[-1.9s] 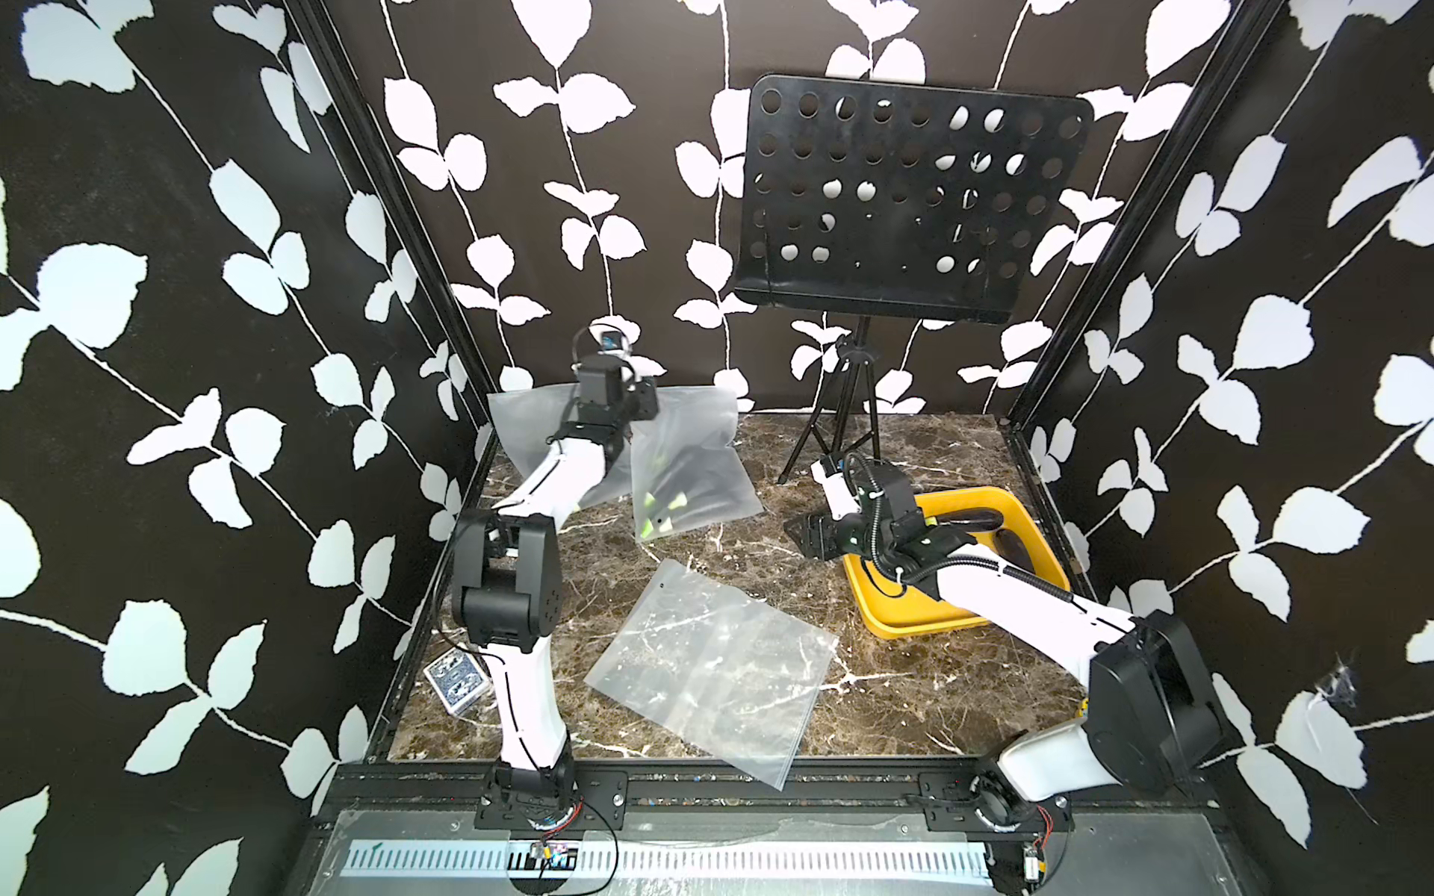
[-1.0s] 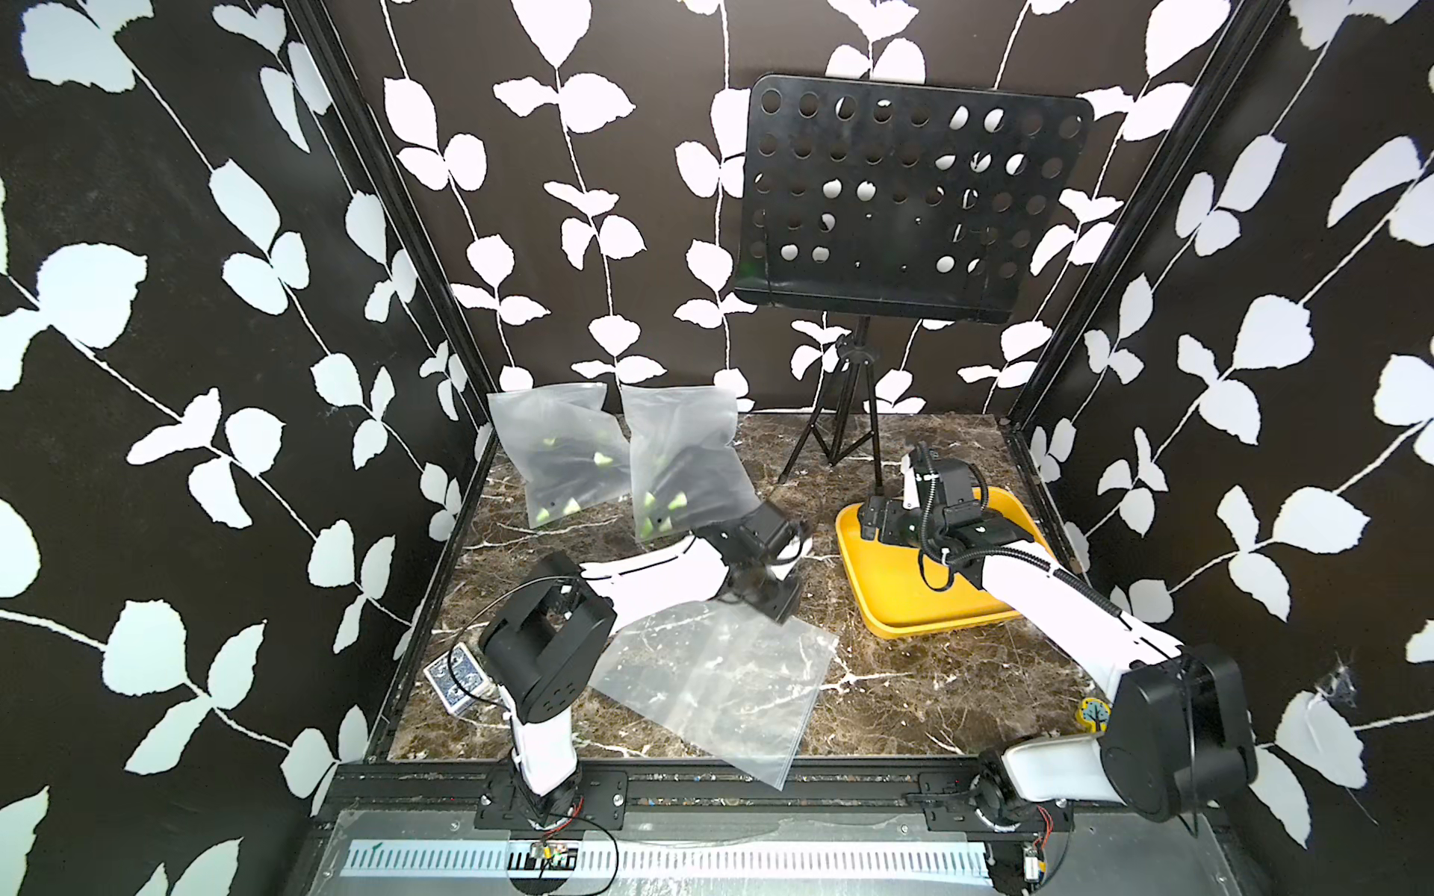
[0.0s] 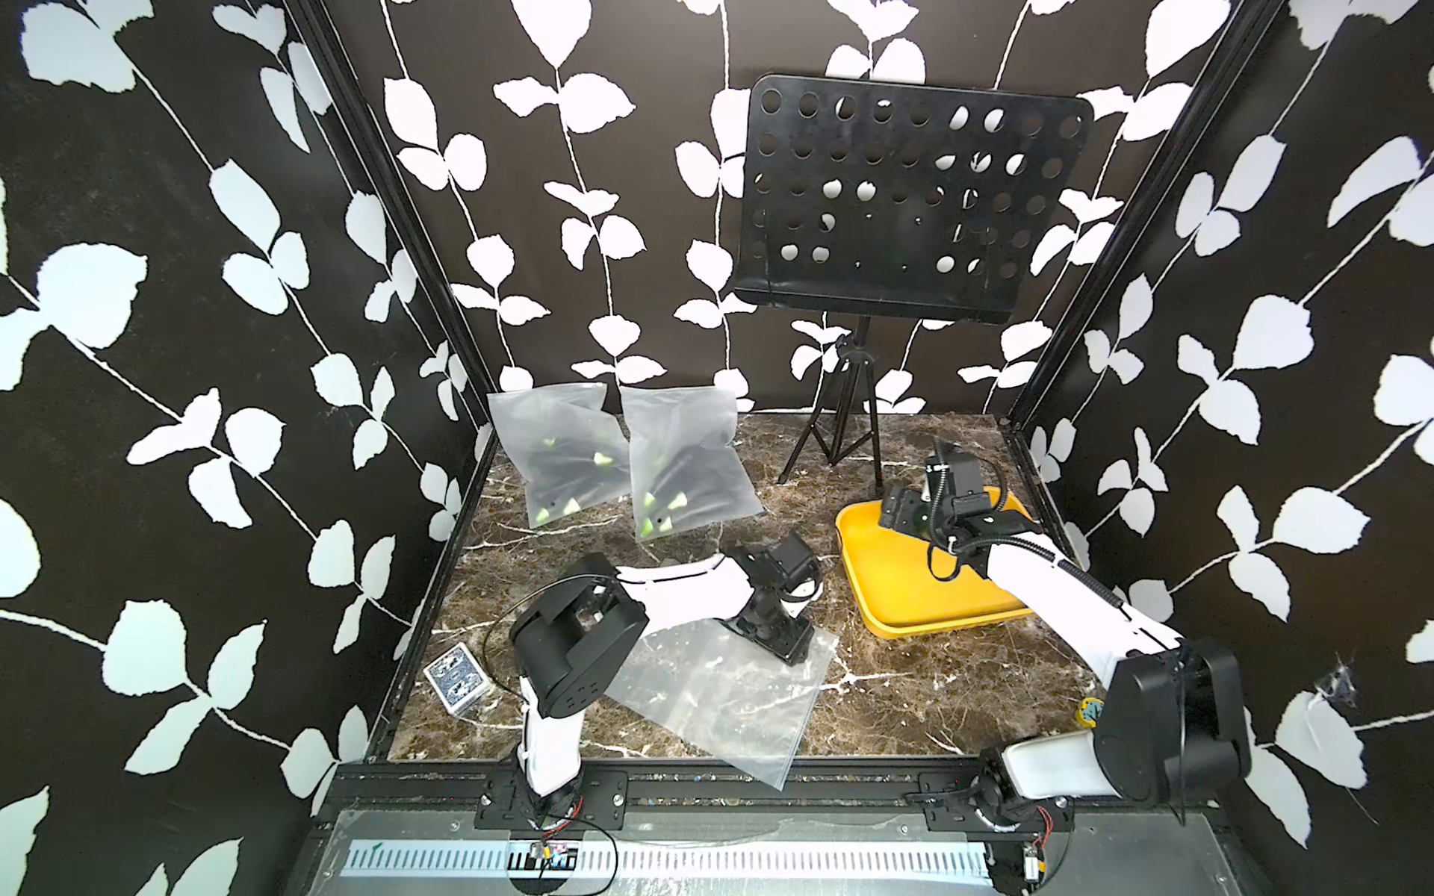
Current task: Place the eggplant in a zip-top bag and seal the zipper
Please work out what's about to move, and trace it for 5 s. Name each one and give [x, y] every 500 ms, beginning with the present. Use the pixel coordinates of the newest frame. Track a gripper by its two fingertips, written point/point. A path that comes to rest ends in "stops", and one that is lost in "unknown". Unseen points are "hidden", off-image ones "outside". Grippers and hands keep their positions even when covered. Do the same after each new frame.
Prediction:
clear zip-top bag: [715, 668] [715, 668] [713, 666] [711, 662] [704, 644] [701, 632] [704, 632] [703, 631] [702, 630] [697, 623] [694, 613]
left gripper: [791, 661]/[809, 645] [809, 672]/[827, 654] [817, 677]/[831, 663] [818, 673]/[828, 663] [801, 643]/[810, 634] [794, 622]/[803, 612] [800, 628]/[812, 617] [802, 639]/[813, 629] [797, 631]/[807, 621] [788, 608]/[795, 600] [777, 583]/[784, 577]
right gripper: [883, 517]/[890, 495] [914, 508]/[923, 488] [921, 507]/[930, 487] [923, 506]/[932, 486] [907, 506]/[916, 486] [894, 508]/[903, 488] [896, 511]/[905, 491] [902, 512]/[911, 492] [900, 514]/[908, 494] [868, 530]/[875, 511] [819, 552]/[824, 535]

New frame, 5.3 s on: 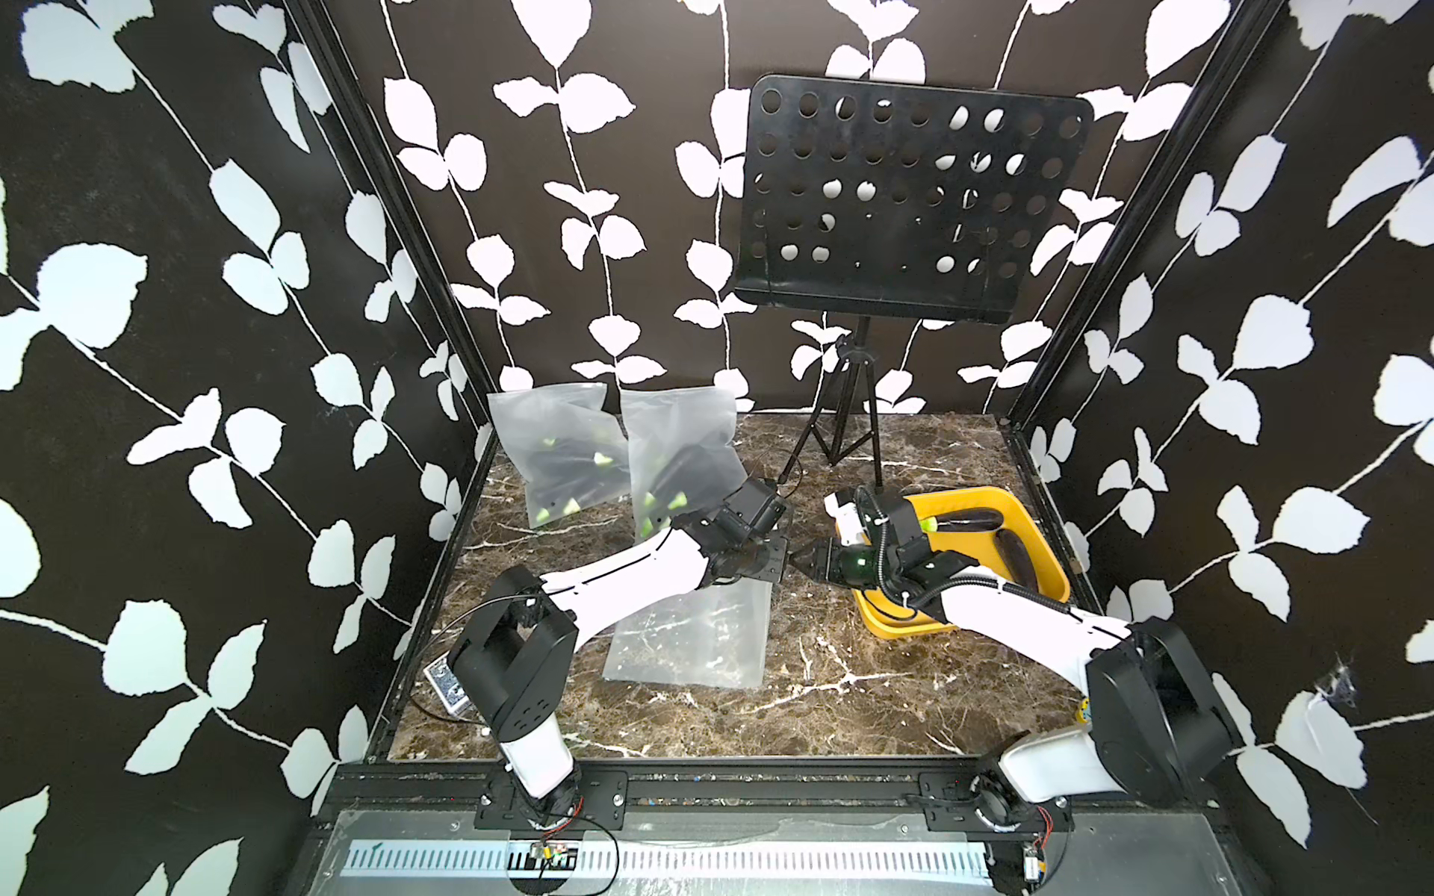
right gripper: [791, 564]/[795, 549] [783, 569]/[787, 553] [778, 576]/[783, 561] [778, 582]/[783, 569] [775, 580]/[780, 569] [775, 576]/[780, 567] [773, 574]/[777, 564] [770, 576]/[775, 564] [768, 587]/[772, 572] [771, 595]/[775, 578] [786, 598]/[789, 580]

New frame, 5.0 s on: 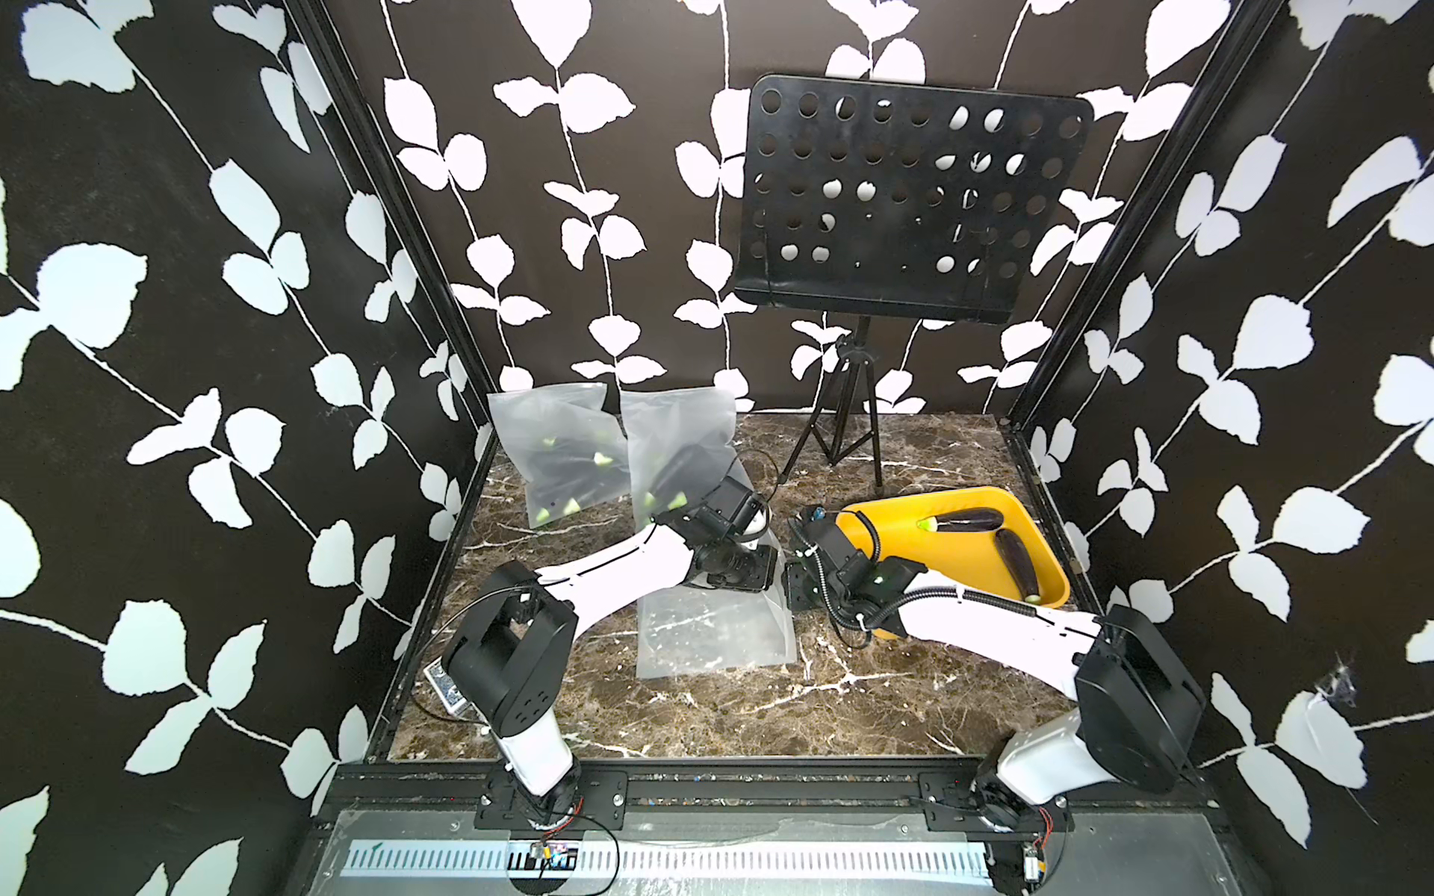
right gripper: [786, 598]/[789, 580] [778, 580]/[780, 564] [776, 598]/[777, 582] [776, 612]/[776, 598] [775, 604]/[775, 594] [772, 593]/[772, 583] [781, 591]/[781, 581] [793, 582]/[795, 569] [835, 559]/[840, 540] [925, 541]/[932, 516] [947, 532]/[948, 508]

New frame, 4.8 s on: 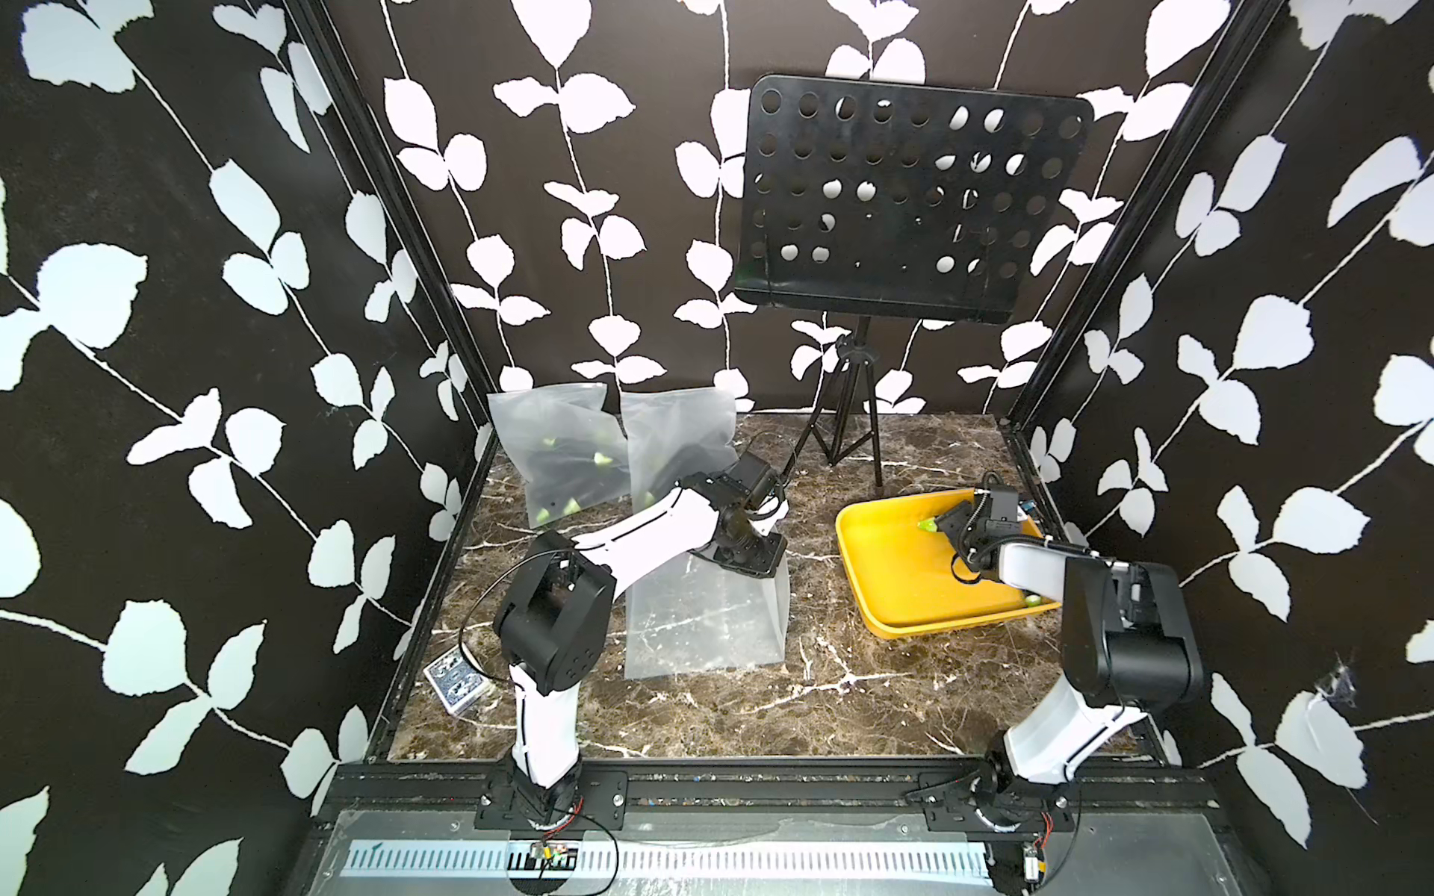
clear zip-top bag: [706, 603] [706, 603] [706, 603] [707, 603] [709, 603] [712, 599] [717, 591] [715, 587] [715, 587] [715, 581] [718, 568]
dark eggplant with green stem: [961, 517] [958, 514] [949, 513] [929, 511] [872, 516] [801, 534] [793, 558] [793, 573] [786, 567] [781, 571] [776, 574]
right gripper: [946, 535]/[948, 508] [948, 529]/[947, 508] [942, 526]/[939, 508] [929, 525]/[924, 507] [874, 534]/[871, 515] [801, 558]/[803, 539] [791, 582]/[793, 564] [793, 594]/[791, 573] [786, 582]/[784, 564] [778, 578]/[774, 560] [779, 576]/[773, 553]

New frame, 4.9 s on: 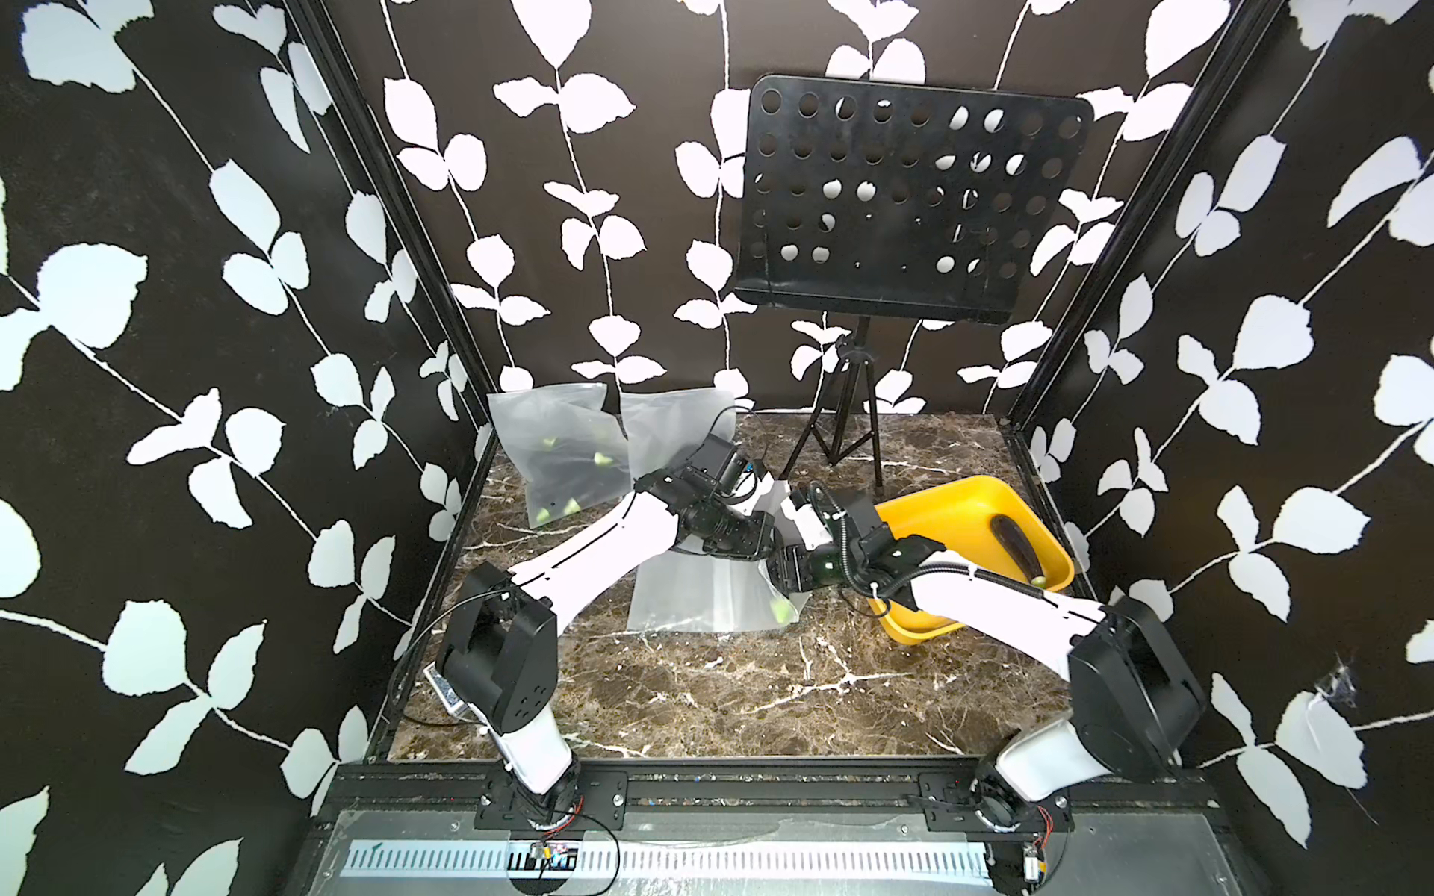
clear zip-top bag: [717, 567] [719, 572] [720, 561] [726, 500] [712, 502] [712, 541] [723, 557] [728, 561] stops
dark eggplant with green stem: [778, 571] [771, 583] [770, 576] [764, 534] [752, 521] [755, 554] [764, 573] stops
left gripper: [764, 551]/[771, 544] [760, 554]/[766, 547] [757, 550]/[764, 543] [744, 509]/[750, 502] [729, 483]/[733, 477] [740, 515]/[746, 508] [759, 543]/[766, 536] [769, 549]/[776, 542] [780, 554]/[787, 548] stops
right gripper: [773, 580]/[771, 558] [798, 566]/[782, 541] [800, 565]/[791, 544] [798, 521]/[783, 496] [775, 511]/[757, 482] [780, 531]/[766, 510] [832, 544]/[828, 527] [896, 547]/[904, 529] [960, 550]/[980, 531] [992, 549]/[1014, 529] [983, 543]/[1005, 530]

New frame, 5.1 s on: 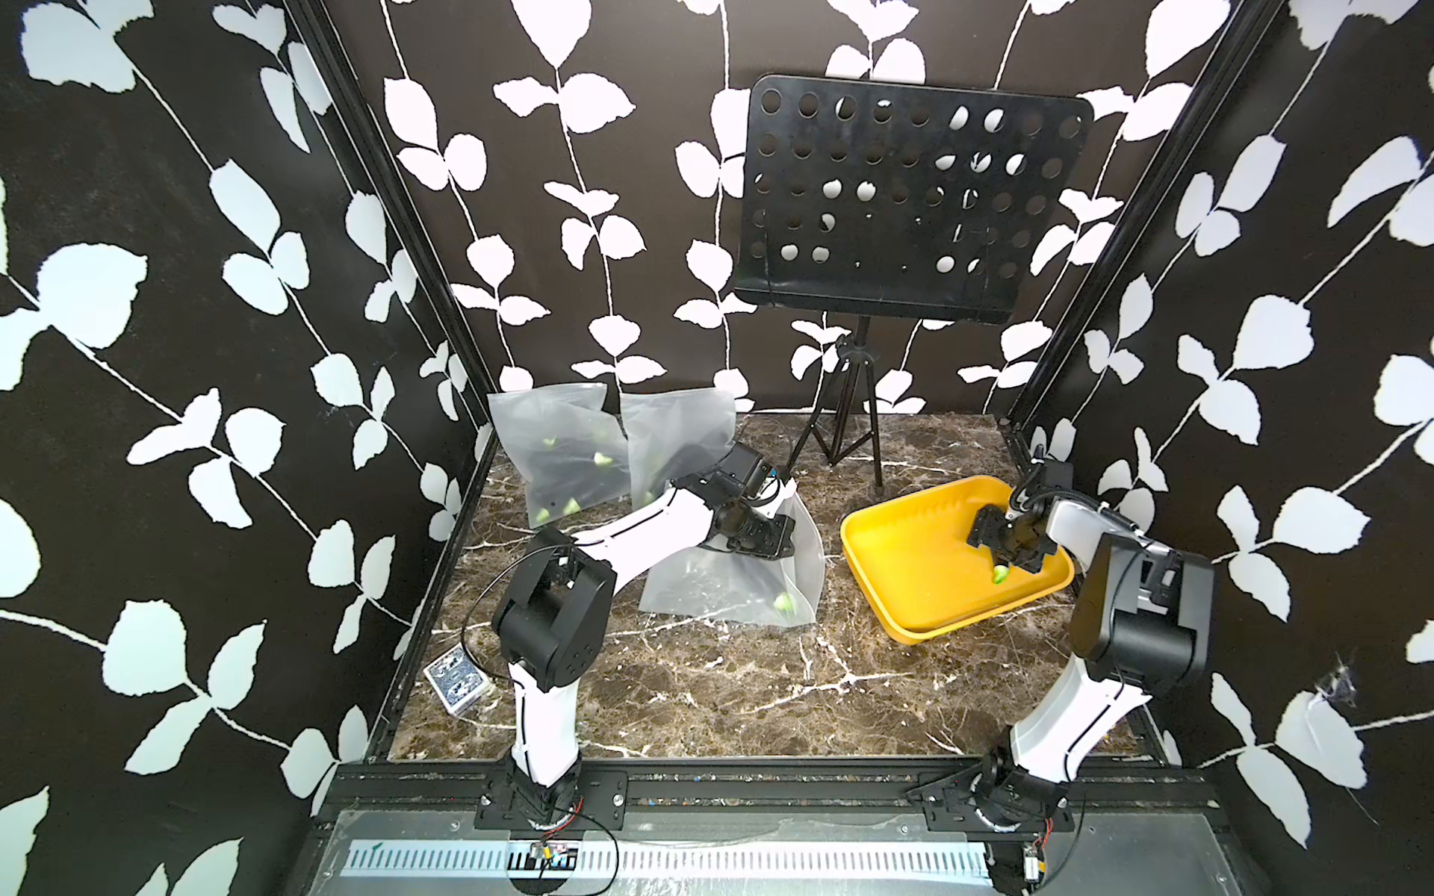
dark eggplant with green stem: [995, 540] [990, 538] [984, 533] [970, 524] [863, 508] [826, 526] [811, 540] [803, 542] [796, 534] [790, 546] [784, 551]
right gripper: [979, 542]/[1002, 531] [979, 538]/[999, 533] [975, 535]/[995, 531] [961, 533]/[979, 526] [856, 533]/[869, 520] [822, 552]/[833, 539] [809, 567]/[818, 553] [801, 560]/[809, 545] [794, 546]/[800, 530] [786, 553]/[789, 533] [782, 553]/[780, 524]

